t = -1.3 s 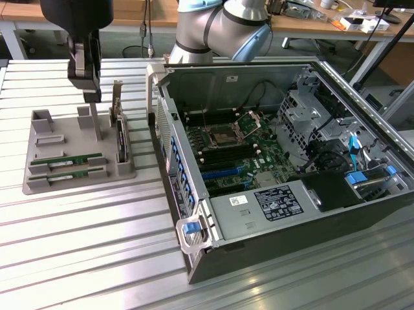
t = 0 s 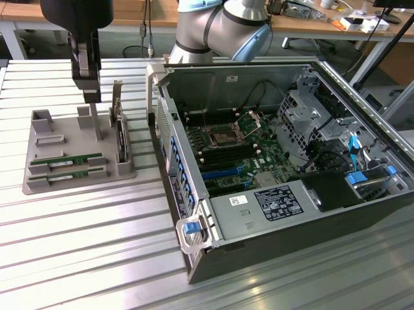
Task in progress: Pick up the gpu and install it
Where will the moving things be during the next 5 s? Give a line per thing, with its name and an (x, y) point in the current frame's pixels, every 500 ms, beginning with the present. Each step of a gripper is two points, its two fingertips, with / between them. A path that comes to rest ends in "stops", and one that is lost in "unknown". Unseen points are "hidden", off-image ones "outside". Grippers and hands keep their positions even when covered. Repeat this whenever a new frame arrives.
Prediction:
gripper: (92, 99)/(92, 100) (92, 100)/(92, 100) (92, 100)/(92, 100) (92, 100)/(92, 100) (92, 100)/(92, 100) (91, 100)/(91, 100) (87, 99)/(87, 99) (85, 98)/(85, 98) (85, 98)/(85, 98) (85, 94)/(84, 102) (85, 94)/(85, 103)

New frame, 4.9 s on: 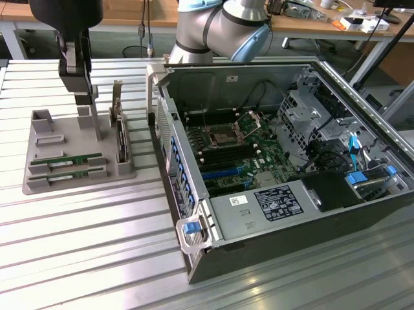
gripper: (85, 94)/(84, 103) (85, 95)/(85, 104) (85, 97)/(85, 106) (86, 99)/(86, 108) (86, 100)/(86, 109) (87, 102)/(87, 111) (87, 104)/(87, 113) (87, 105)/(87, 114) (88, 107)/(88, 116) stops

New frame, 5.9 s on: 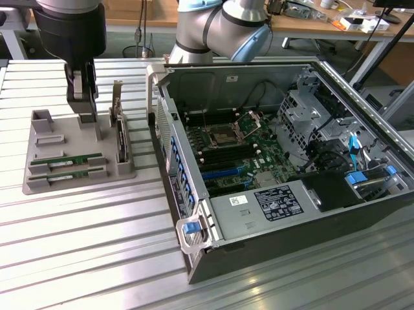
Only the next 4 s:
gripper: (89, 112)/(89, 120) (89, 113)/(89, 121) (89, 114)/(89, 123) (90, 116)/(90, 124) (90, 117)/(90, 125) (90, 118)/(90, 127) (91, 119)/(91, 128) stops

